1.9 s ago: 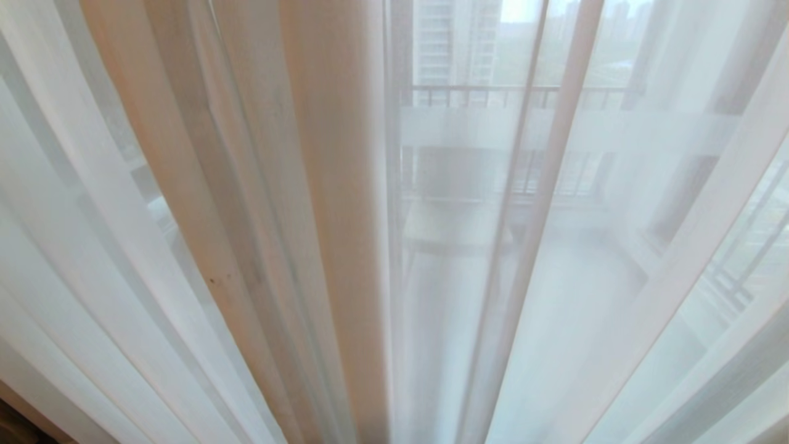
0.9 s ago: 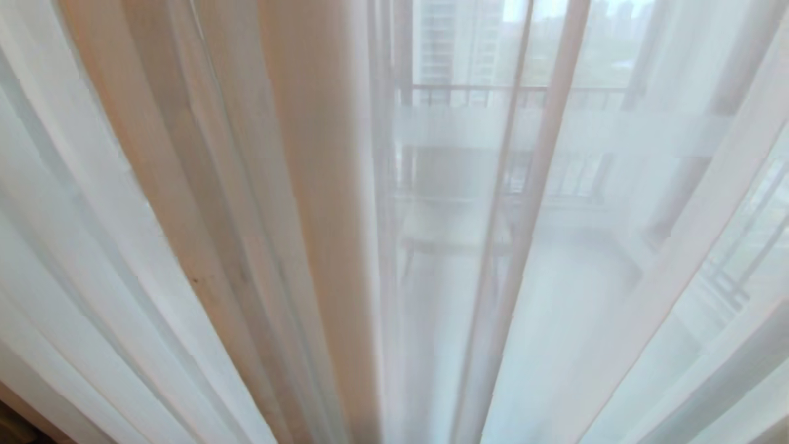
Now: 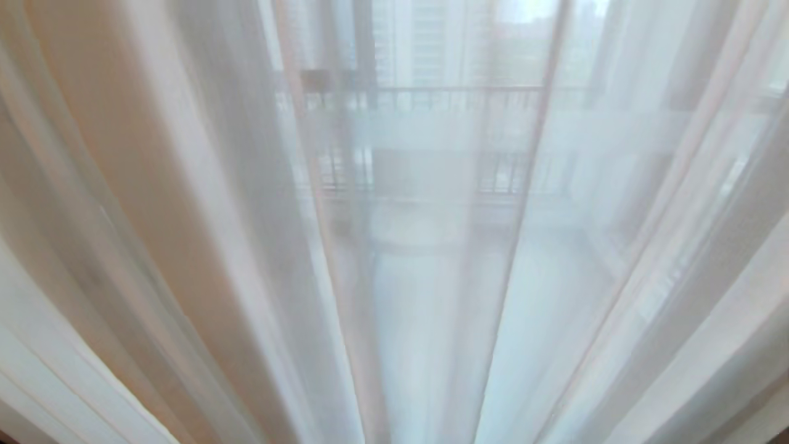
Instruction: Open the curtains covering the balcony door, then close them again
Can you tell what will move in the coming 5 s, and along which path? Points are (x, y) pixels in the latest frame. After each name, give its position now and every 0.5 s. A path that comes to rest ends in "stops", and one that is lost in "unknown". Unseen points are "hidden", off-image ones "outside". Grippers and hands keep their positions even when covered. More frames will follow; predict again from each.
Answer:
brown heavy curtain: hidden (767, 417) (742, 382) (726, 350) stops

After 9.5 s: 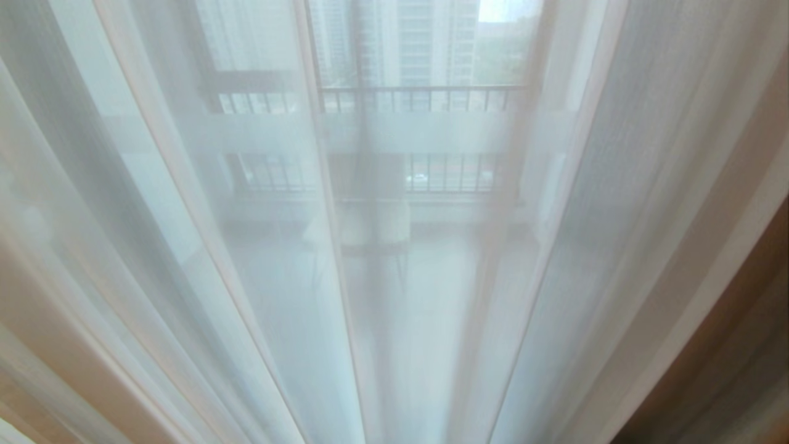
brown heavy curtain: (732, 360) (731, 358) (718, 323) (703, 285) (690, 257) (676, 241) (665, 239) (666, 240) (673, 241) (678, 242) (683, 242)

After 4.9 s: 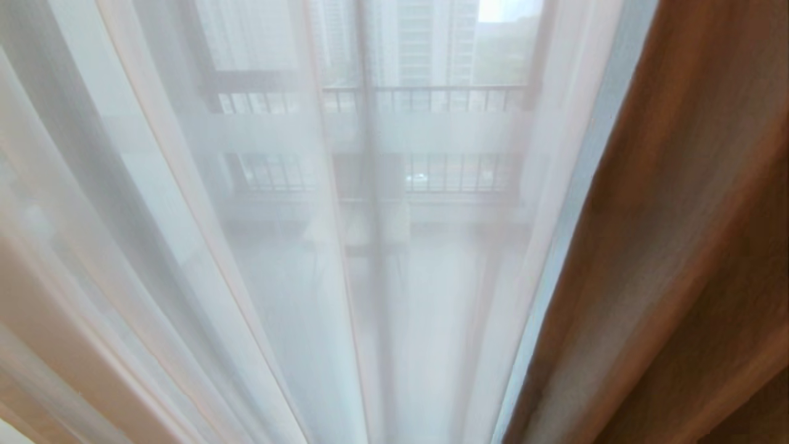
brown heavy curtain: (683, 243) (664, 234) (591, 217) (536, 211) (454, 209) (417, 212) (407, 217) (399, 220) stops

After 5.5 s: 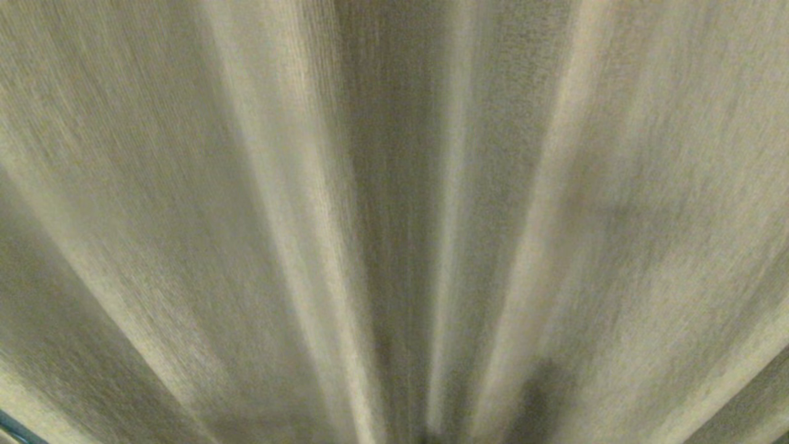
brown heavy curtain: (397, 222) (397, 222) (398, 222) (399, 221) (402, 219) (409, 218) (420, 215) (458, 210) (515, 212) (556, 217) (573, 218)

